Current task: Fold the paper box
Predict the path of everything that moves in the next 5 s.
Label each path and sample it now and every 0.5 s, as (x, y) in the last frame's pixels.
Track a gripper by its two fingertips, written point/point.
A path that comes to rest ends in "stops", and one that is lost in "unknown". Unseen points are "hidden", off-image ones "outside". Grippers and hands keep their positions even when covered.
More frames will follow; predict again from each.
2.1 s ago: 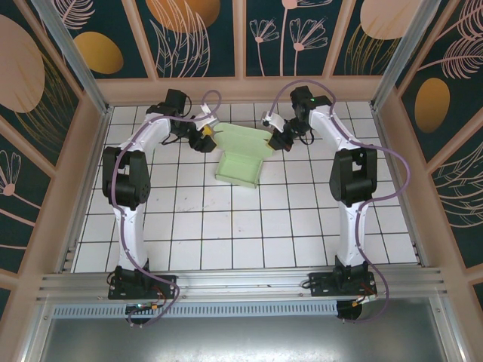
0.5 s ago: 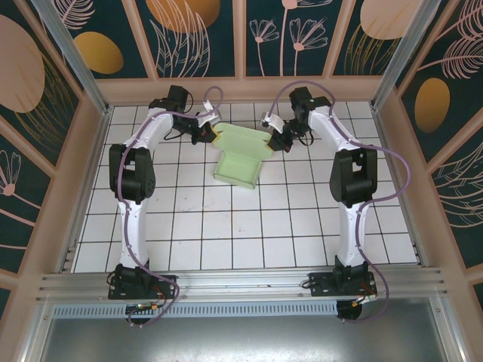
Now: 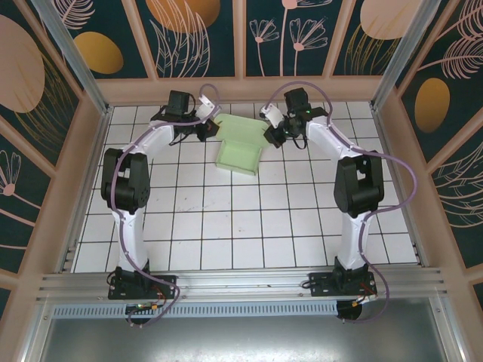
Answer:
light green paper box: (241, 144) (248, 135) (251, 134) (253, 135) (252, 138) (251, 140) (251, 141) (249, 145) (248, 148) stops
robot's left gripper: (219, 128)/(219, 128) (226, 121)/(226, 121) (230, 114)/(230, 114) (234, 126)/(234, 126) (233, 128)/(233, 128) (233, 129)/(233, 129) (233, 128)/(233, 128) (233, 131)/(233, 131) (230, 138)/(230, 138) stops
robot's right gripper: (266, 137)/(266, 136) (270, 126)/(271, 126) (271, 118)/(272, 118) (273, 126)/(274, 126) (272, 130)/(272, 130) (271, 133)/(271, 133) (271, 133)/(271, 133) (271, 134)/(271, 134) (268, 142)/(268, 142) (257, 134)/(272, 133) (262, 107)/(274, 108)

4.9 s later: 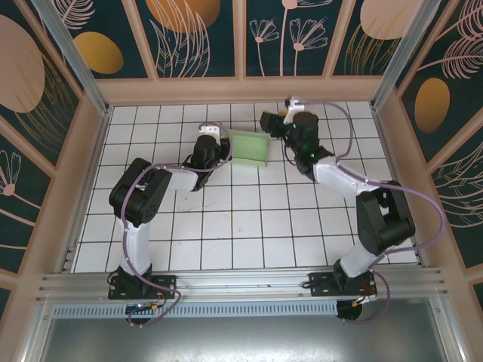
robot's left gripper: (228, 139)/(228, 139) (227, 142)/(229, 142) (219, 158)/(231, 157) (205, 148)/(225, 145) (220, 150)/(231, 148) (225, 156)/(231, 155) (225, 157)/(227, 156) (223, 157)/(225, 156) stops
robot's right gripper: (265, 113)/(280, 114) (255, 127)/(266, 127) (256, 139)/(268, 139) (260, 151)/(275, 149) (266, 149)/(282, 148) (273, 145)/(292, 149) (272, 147)/(286, 153) (267, 150)/(278, 159) (262, 146)/(271, 155) (265, 141)/(275, 151) (258, 134)/(268, 143)

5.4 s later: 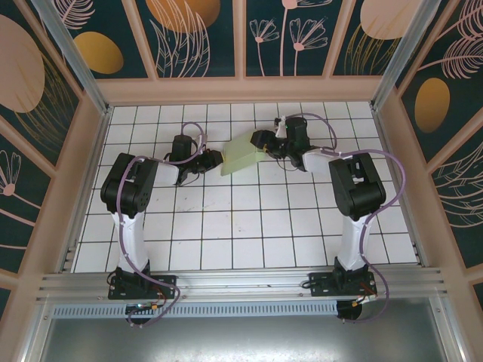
light green paper box: (244, 152) (246, 152) (249, 152) (252, 151) (255, 150) (256, 151) (257, 151) (256, 150) (254, 158) (249, 175) (245, 186)
robot's left gripper: (221, 159)/(224, 158) (212, 160)/(225, 156) (215, 145)/(237, 159) (230, 154)/(243, 173) (230, 148)/(240, 161) (234, 150)/(241, 160) (235, 152)/(239, 158) (235, 153)/(239, 159) (233, 163)/(238, 171) (231, 181)/(235, 189) (221, 193)/(225, 201)
robot's right gripper: (251, 139)/(259, 145) (255, 141)/(260, 145) (264, 138)/(269, 143) (272, 136)/(276, 141) (272, 137)/(274, 143) (272, 141)/(274, 147) (272, 141)/(274, 147) (280, 136)/(284, 145) (292, 136)/(304, 137) (277, 154)/(291, 144) (265, 170)/(274, 159)

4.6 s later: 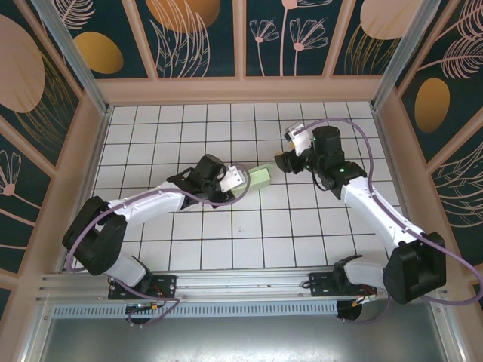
light green paper box: (248, 179) (244, 188) (245, 187) (246, 185) stops
robot's left gripper: (227, 185)/(232, 194) (221, 193)/(225, 201) (222, 192)/(226, 200) (223, 191)/(227, 200) (225, 188)/(231, 196) (226, 187)/(231, 195) (226, 187)/(232, 195) (222, 182)/(235, 200) (208, 163)/(229, 180) (216, 168)/(227, 175) (221, 177)/(225, 180)
robot's right gripper: (277, 155)/(291, 146) (264, 174)/(272, 162) (264, 173)/(266, 170) (265, 171)/(265, 171) (266, 165)/(266, 165) stops

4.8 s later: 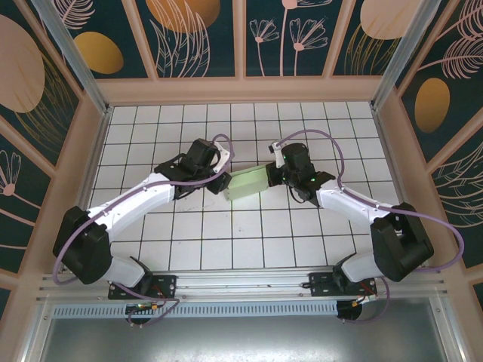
light green paper box: (247, 183) (248, 181) (250, 180) (251, 178) (251, 185) (252, 187) (252, 180) (252, 173) (254, 173) (257, 173) (259, 171)
robot's left gripper: (219, 173)/(227, 178) (223, 177)/(224, 177) (227, 176)/(228, 176) (230, 169)/(230, 169) (230, 168)/(232, 168) (229, 175)/(231, 175) (228, 169)/(229, 169) (229, 162)/(230, 162) (233, 161)/(234, 161) stops
robot's right gripper: (269, 167)/(269, 166) (269, 166)/(269, 166) (271, 165)/(271, 165) (273, 164)/(273, 164) (273, 167)/(273, 166) (272, 174)/(273, 174) (272, 165)/(272, 165) (272, 161)/(272, 161) (265, 167)/(278, 162) (266, 147)/(285, 146) (264, 156)/(281, 158)

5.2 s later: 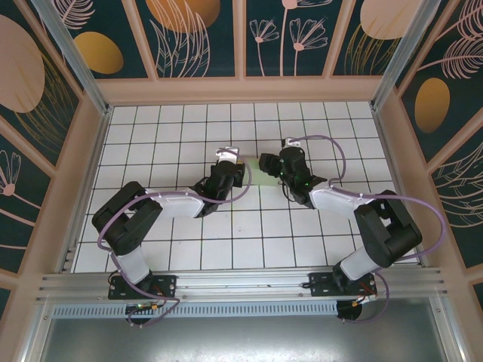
robot's left gripper: (230, 161)/(240, 163) (224, 167)/(245, 171) (232, 175)/(252, 182) (229, 168)/(246, 167) (238, 174)/(243, 173) (240, 172)/(244, 171) (238, 172)/(245, 170) (236, 174)/(247, 172) (236, 172)/(243, 170) (227, 147)/(248, 152) (263, 145)/(271, 163)
robot's right gripper: (265, 156)/(281, 159) (266, 154)/(282, 157) (266, 154)/(282, 158) (265, 154)/(281, 157) (264, 158)/(280, 161) (275, 163)/(284, 165) (275, 162)/(284, 164) (279, 162)/(282, 163) (279, 162)/(283, 163) (284, 157)/(301, 161) (297, 161)/(315, 166)

